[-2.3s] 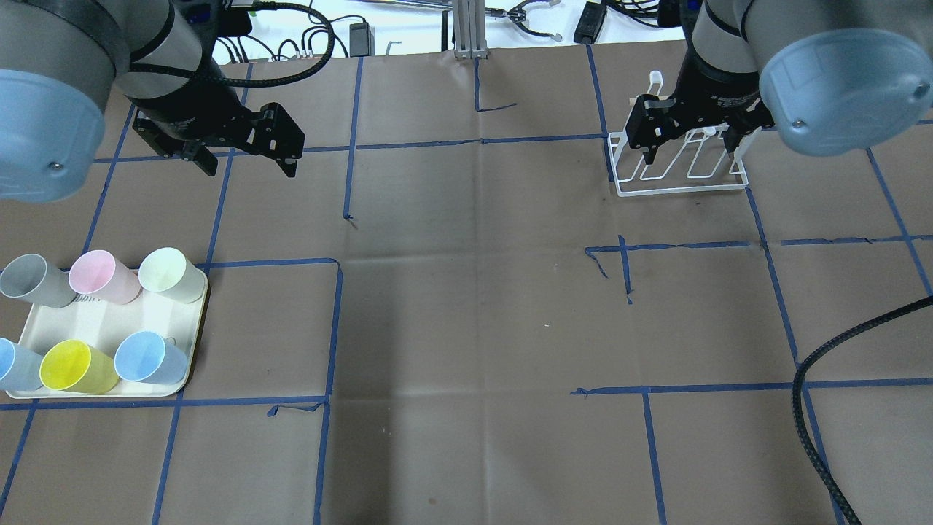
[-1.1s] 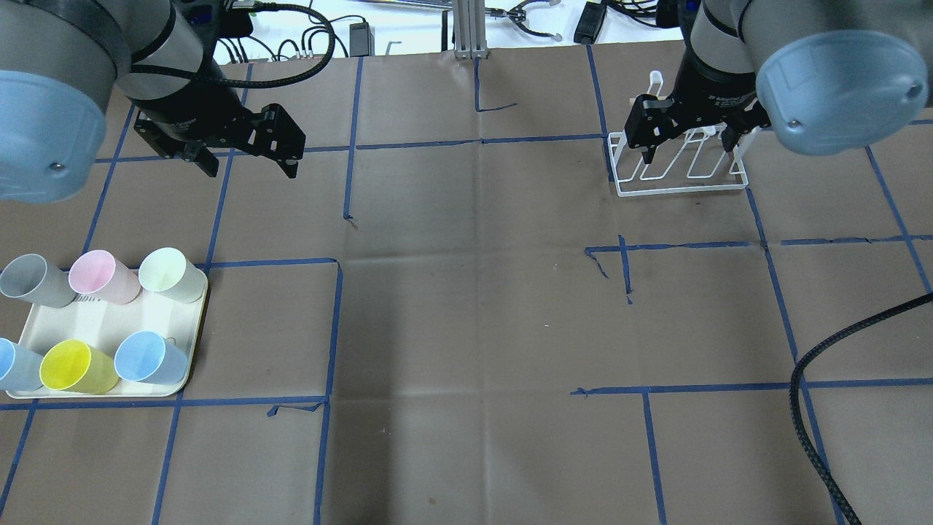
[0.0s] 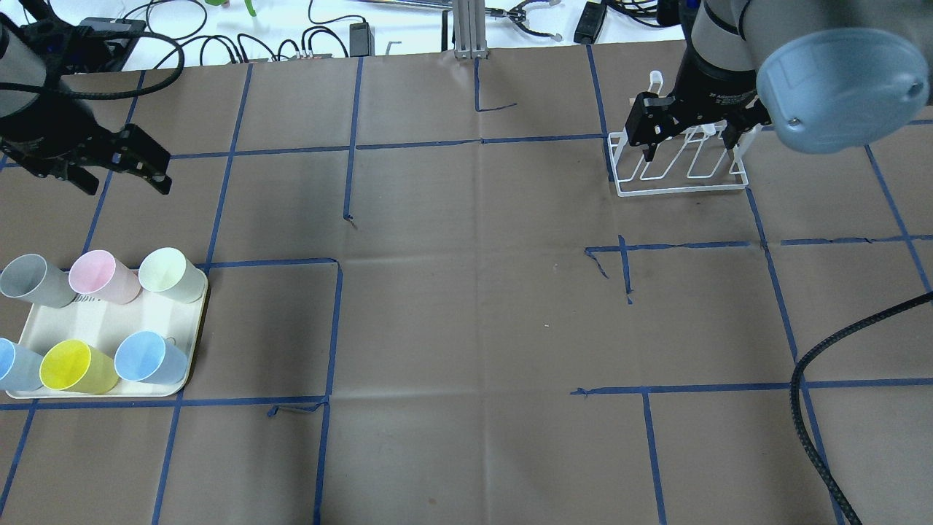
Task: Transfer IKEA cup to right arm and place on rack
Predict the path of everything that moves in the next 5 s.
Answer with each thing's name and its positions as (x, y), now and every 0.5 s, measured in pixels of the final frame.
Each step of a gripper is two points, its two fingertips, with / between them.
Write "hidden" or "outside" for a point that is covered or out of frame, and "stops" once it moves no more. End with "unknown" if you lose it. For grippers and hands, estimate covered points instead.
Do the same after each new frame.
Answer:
white cup: (172, 276) (172, 276) (172, 276) (172, 276) (172, 276) (172, 276) (168, 278) (150, 259) (115, 232) (86, 191) (149, 127)
robot's left gripper: (105, 188)/(172, 187) (59, 229)/(121, 230) (104, 251)/(159, 251) (138, 267)/(188, 267) (156, 277)/(204, 277) (160, 276)/(204, 276) (181, 275)/(183, 275) (165, 253)/(166, 253) (117, 216)/(118, 216) (88, 179)/(90, 179) (146, 127)/(147, 126)
robot's right gripper: (649, 156)/(722, 145) (649, 156)/(721, 146) (648, 156)/(721, 145) (649, 156)/(722, 145) (648, 155)/(722, 145) (650, 155)/(723, 145) (650, 155)/(723, 145) (638, 141)/(710, 135) (573, 77)/(635, 103) (547, 48)/(581, 106) (555, 63)/(568, 128)

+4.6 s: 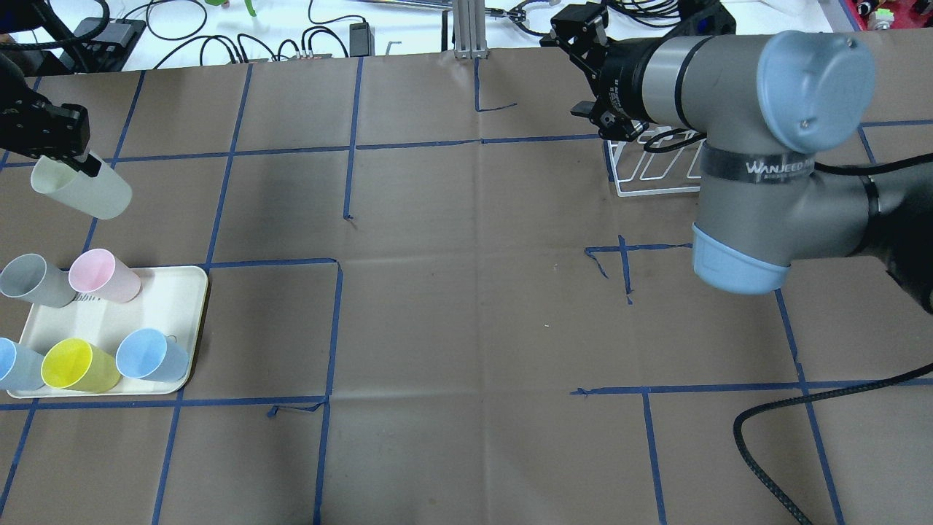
white cup: (82, 185) (160, 117) (239, 50) (307, 53) (385, 81) (419, 99) (434, 104) (452, 105) stops
robot's left gripper: (92, 176)/(94, 175) (158, 116)/(159, 116) (235, 57)/(236, 57) (307, 67)/(308, 68) (381, 104)/(382, 105) (411, 124)/(412, 125) (440, 128)/(441, 129) (450, 127)/(451, 128) stops
robot's right gripper: (547, 44)/(576, 106) (558, 67)/(570, 131) (566, 78)/(576, 138) (562, 81)/(568, 139) (560, 79)/(562, 137) (552, 80)/(555, 138) (528, 104)/(535, 158) (488, 108)/(499, 162) (462, 91)/(473, 145) (455, 70)/(465, 125) (462, 62)/(470, 117)

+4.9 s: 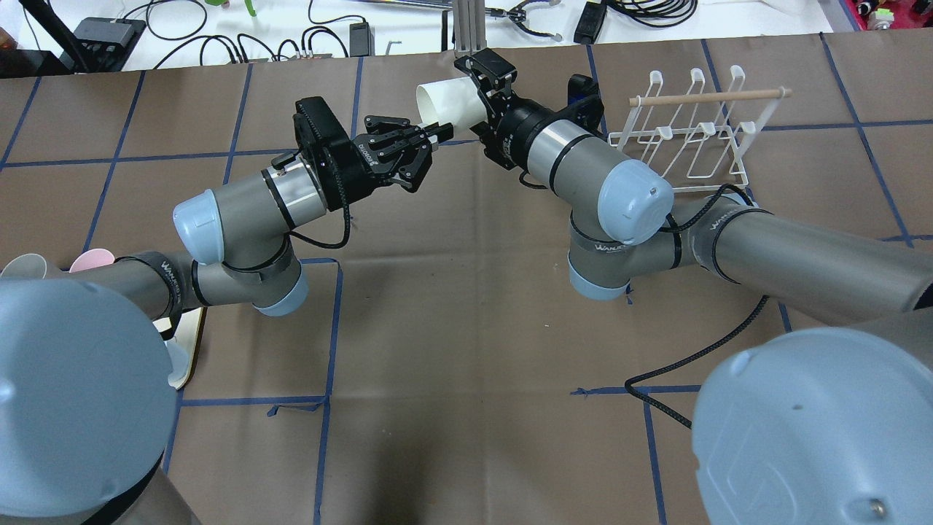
white cup: (453, 104) (452, 104) (451, 104) (450, 104) (462, 88) (497, 66) (561, 44) (625, 37) (665, 40) (664, 49) (656, 67)
robot's left gripper: (450, 127)/(451, 128) (450, 126)/(451, 127) (448, 123)/(452, 126) (438, 110)/(454, 127) (399, 98)/(433, 131) (336, 81)/(372, 106) (290, 64)/(335, 69) (290, 80)/(342, 77) (270, 122)/(329, 118) (230, 163)/(298, 161) (209, 192)/(280, 189)
robot's right gripper: (461, 63)/(469, 118) (457, 69)/(465, 113) (454, 71)/(460, 110) (454, 71)/(460, 110) (464, 55)/(469, 94) (527, 12)/(532, 52) outside/(602, 16) outside (646, 12)/(685, 4) (644, 27)/(682, 20) (637, 43)/(673, 36)

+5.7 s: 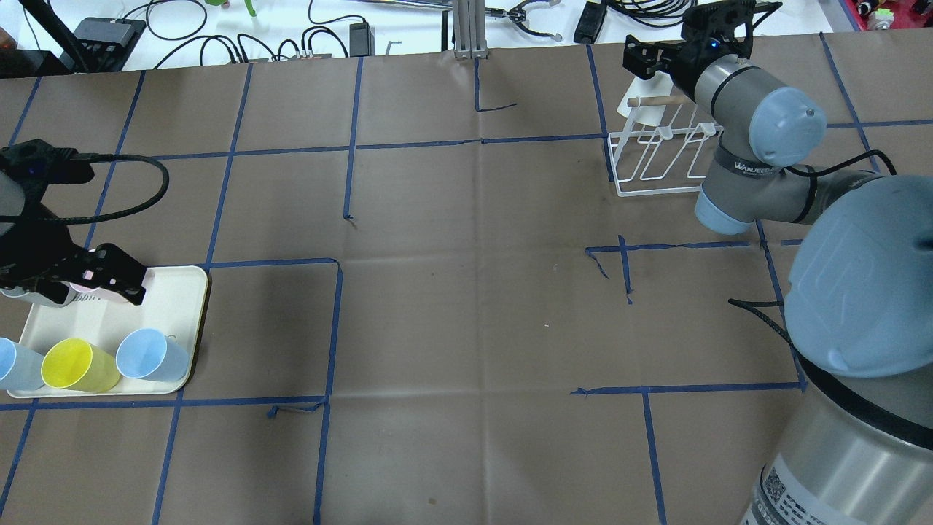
light blue cup: (150, 357) (150, 357) (150, 357) (150, 357) (150, 358) (150, 359) (145, 361) (116, 336) (64, 286) (87, 166) (141, 106)
robot's left gripper: (75, 294)/(146, 294) (68, 316)/(134, 315) (112, 330)/(172, 329) (134, 340)/(189, 340) (137, 357)/(191, 357) (144, 361)/(188, 361) (164, 361)/(166, 361) (128, 331)/(130, 331) (60, 243)/(62, 243) (96, 169)/(97, 169) (174, 77)/(175, 77)
robot's right gripper: (630, 40)/(681, 29) (617, 2)/outside outside outside outside outside outside outside outside/(592, 6) outside/(550, 44) (545, 57)/(548, 115)

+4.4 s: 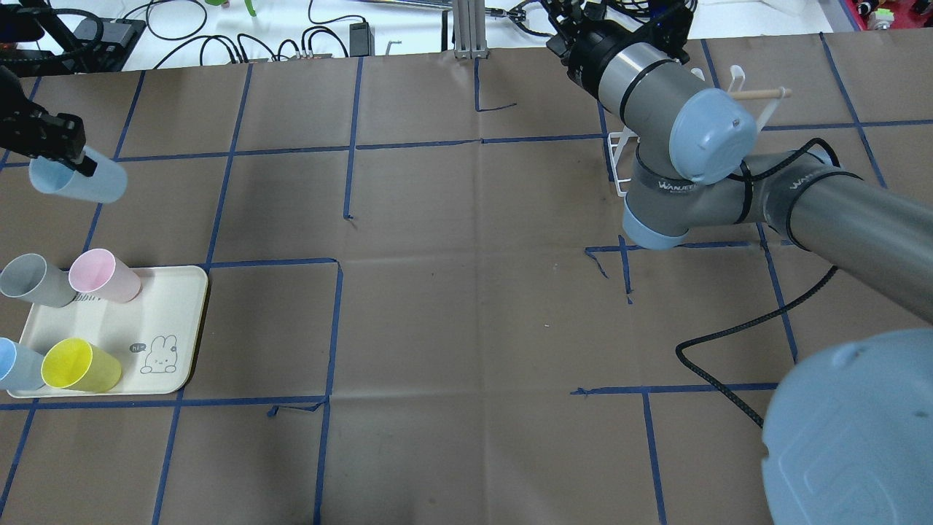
light blue cup: (79, 175) (134, 115) (211, 63) (288, 23) (337, 49) (387, 75) (407, 84) (422, 90) (437, 96) stops
robot's left gripper: (84, 181)/(85, 181) (163, 91)/(164, 91) (235, 31)/(236, 31) (293, 44)/(294, 45) (336, 81)/(337, 82) (381, 102)/(381, 103) (419, 120)/(419, 121) (429, 124)/(430, 125) stops
robot's right gripper: outside/(553, 36) (544, 50)/(549, 109) (544, 70)/(545, 128) (544, 74)/(545, 132) (544, 74)/(545, 132) (535, 80)/(537, 137) (501, 78)/(505, 136) (466, 61)/(469, 120) (457, 54)/(461, 114) (440, 58)/(445, 117) (435, 64)/(439, 114)

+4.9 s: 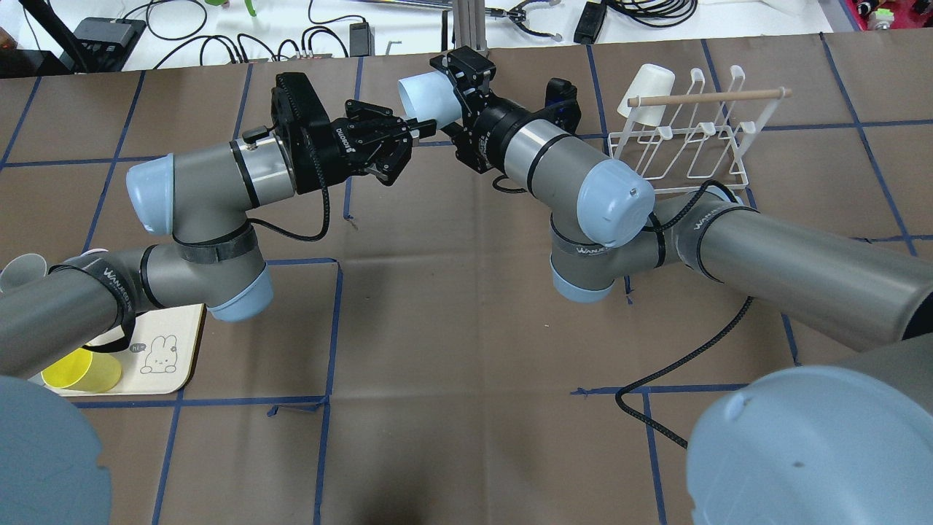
light blue cup: (437, 96) (437, 96) (437, 96) (447, 90) (512, 42) (587, 19) (656, 3) (718, 8) (770, 16) (770, 26) (760, 34)
robot's left gripper: (433, 124)/(434, 125) (433, 123)/(434, 124) (428, 113)/(437, 127) (403, 98)/(431, 135) (327, 76)/(361, 112) (287, 65)/(329, 92) (276, 54)/(326, 67) (278, 72)/(332, 74) (256, 132)/(316, 128) (229, 184)/(298, 178) (205, 194)/(279, 189)
robot's right gripper: (437, 61)/(442, 119) (434, 67)/(438, 111) (434, 66)/(438, 110) (437, 56)/(441, 100) (508, 7)/(514, 50) outside outside outside outside (751, 9)/(793, 6) (739, 19)/(780, 18)

